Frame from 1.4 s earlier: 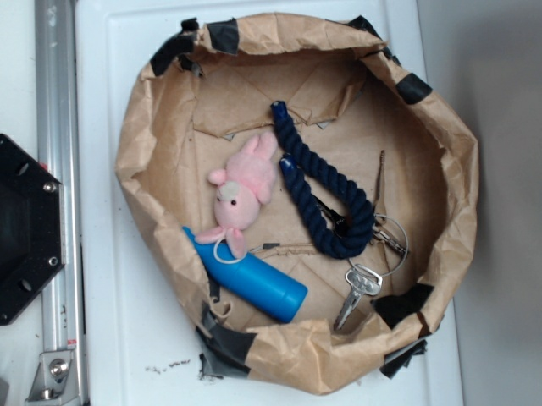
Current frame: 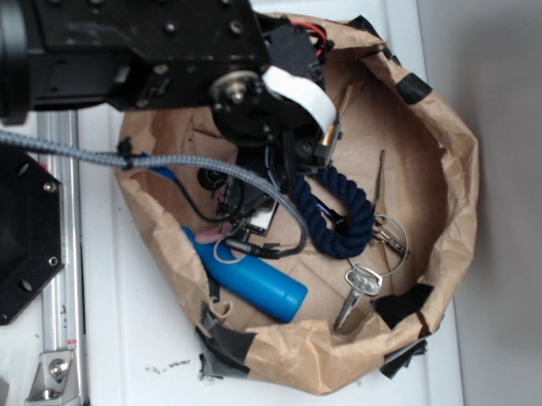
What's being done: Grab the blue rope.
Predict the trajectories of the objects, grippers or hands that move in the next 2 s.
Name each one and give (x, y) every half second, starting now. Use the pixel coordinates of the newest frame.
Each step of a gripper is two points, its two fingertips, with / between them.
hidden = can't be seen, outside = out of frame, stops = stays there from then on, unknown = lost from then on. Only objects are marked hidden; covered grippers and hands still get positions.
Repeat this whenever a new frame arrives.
black robot gripper: (247, 140)/(305, 156) (250, 142)/(307, 156) (265, 152)/(320, 161) (283, 149)/(317, 157) (285, 148)/(311, 154)

